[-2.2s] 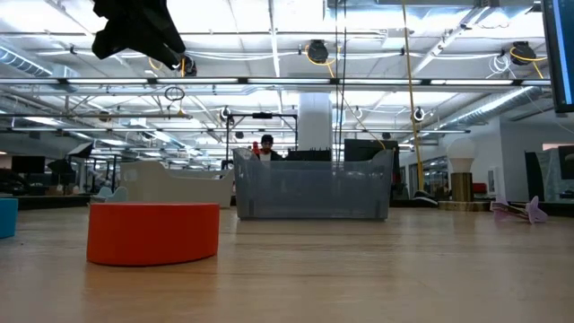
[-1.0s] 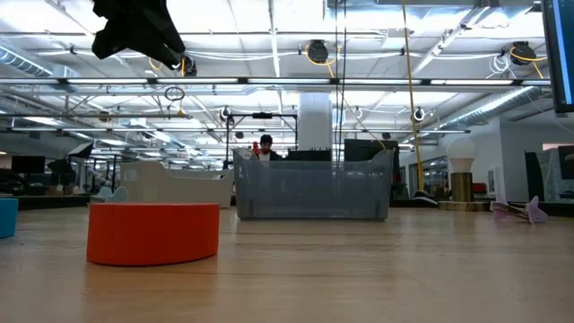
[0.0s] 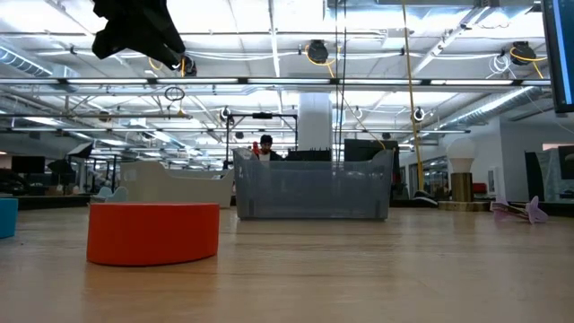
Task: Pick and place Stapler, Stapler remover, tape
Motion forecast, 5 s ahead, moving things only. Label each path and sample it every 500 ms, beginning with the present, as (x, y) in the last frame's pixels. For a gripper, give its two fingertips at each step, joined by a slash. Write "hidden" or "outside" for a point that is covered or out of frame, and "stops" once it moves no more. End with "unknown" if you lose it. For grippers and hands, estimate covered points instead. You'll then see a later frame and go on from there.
blue stapler: hidden hidden hidden hidden (343, 6) (339, 5) (333, 3) (327, 3) (322, 3) (317, 4) (311, 5)
robot's left gripper: (180, 64)/(187, 54) (180, 65)/(187, 55) (181, 63)/(188, 53) (198, 45)/(204, 33) (265, 12)/(270, 1) (314, 3)/outside outside outside outside outside (318, 1)/outside
robot's right gripper: outside outside outside (550, 145)/(529, 141) (356, 37)/(352, 37) (338, 15)/(336, 18) (334, 4)/(332, 8) (326, 3)/(324, 8) (315, 7)/(314, 11) (315, 5)/(314, 11) (318, 6)/(313, 19)

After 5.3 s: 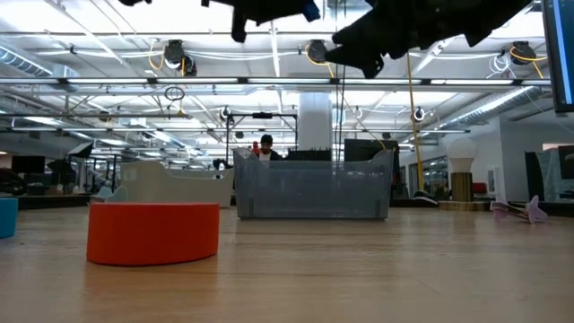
robot's left gripper: (310, 2)/outside (213, 16)/(216, 9) outside outside outside outside outside (83, 68)/(92, 58) (141, 46)/(147, 38) (166, 40)/(172, 33) (209, 67)/(214, 63)
robot's right gripper: (334, 40)/(327, 57) (361, 57)/(351, 73) (361, 57)/(351, 73) (361, 57)/(351, 73) (361, 57)/(351, 73) (360, 56)/(350, 72) (351, 40)/(341, 56) (294, 68)/(296, 75) (252, 121)/(259, 126) (249, 134)/(256, 143) (260, 99)/(263, 112)

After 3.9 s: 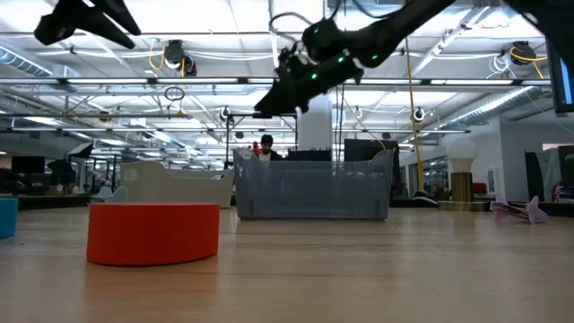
robot's left gripper: (137, 46)/(144, 38) (159, 43)/(165, 35) (200, 53)/(206, 48) (230, 110)/(234, 107) (255, 145)/(257, 143) (267, 172)/(266, 172) (257, 180)/(256, 181) (263, 179)/(262, 180) (263, 179)/(266, 179) (260, 179)/(267, 179) (247, 198)/(261, 198)
robot's right gripper: (256, 108)/(262, 113) (249, 135)/(256, 142) (256, 103)/(260, 117) (283, 84)/(286, 95) (295, 88)/(299, 98) stops

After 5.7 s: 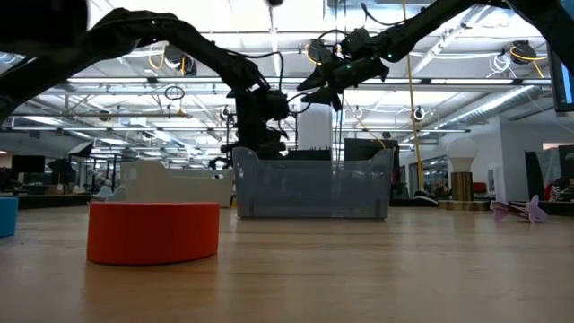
blue stapler: hidden hidden hidden hidden hidden hidden hidden (248, 129) (225, 80) (142, 48) hidden
yellow staple remover: hidden hidden hidden hidden hidden hidden hidden (248, 129) (225, 80) (142, 48) hidden
robot's left gripper: (246, 182)/(259, 184) (232, 196)/(245, 197) (233, 203)/(245, 205) (236, 205)/(248, 206) (241, 204)/(250, 205) (248, 201)/(257, 201) (265, 177)/(273, 175) (244, 145)/(250, 143) (236, 83)/(245, 77) (101, 61)/(117, 55) outside
robot's right gripper: (297, 88)/(300, 99) (297, 87)/(300, 98) (296, 86)/(300, 97) (296, 86)/(300, 97) (296, 86)/(300, 97) (296, 86)/(300, 97) (296, 86)/(300, 97) (297, 87)/(300, 98) (299, 70)/(298, 85) stops

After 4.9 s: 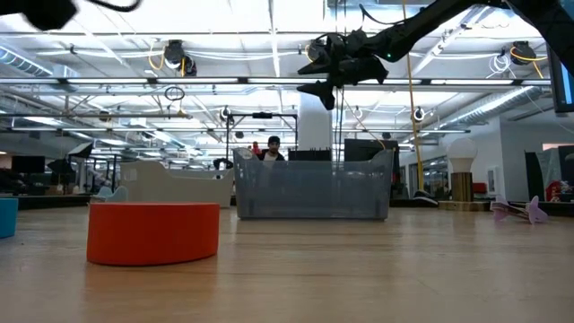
robot's left gripper: outside outside outside outside outside outside outside (104, 26)/(140, 7) (165, 30)/(193, 14) (162, 40)/(183, 26) (173, 53)/(189, 43)
robot's right gripper: (299, 71)/(298, 86) (298, 70)/(297, 86) (297, 69)/(296, 85) (294, 67)/(293, 83) (294, 68)/(293, 84) (297, 64)/(295, 81) (328, 5)/(317, 25) outside outside (540, 42)/(524, 66) outside

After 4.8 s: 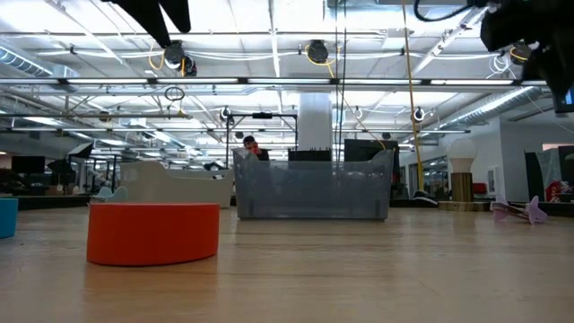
robot's left gripper: (168, 48)/(186, 38) (180, 66)/(196, 56) (200, 69)/(215, 58) (205, 73)/(219, 61) (206, 72)/(220, 59) (241, 39)/(249, 11) (292, 3)/outside (331, 12)/outside (342, 26)/outside (349, 21)/outside (354, 9)/(355, 3)
robot's right gripper: outside/(568, 93) outside outside outside outside outside (390, 19)/(389, 24) (353, 36)/(353, 40) (349, 38)/(349, 42) (340, 47)/(340, 51) (330, 41)/(330, 46)

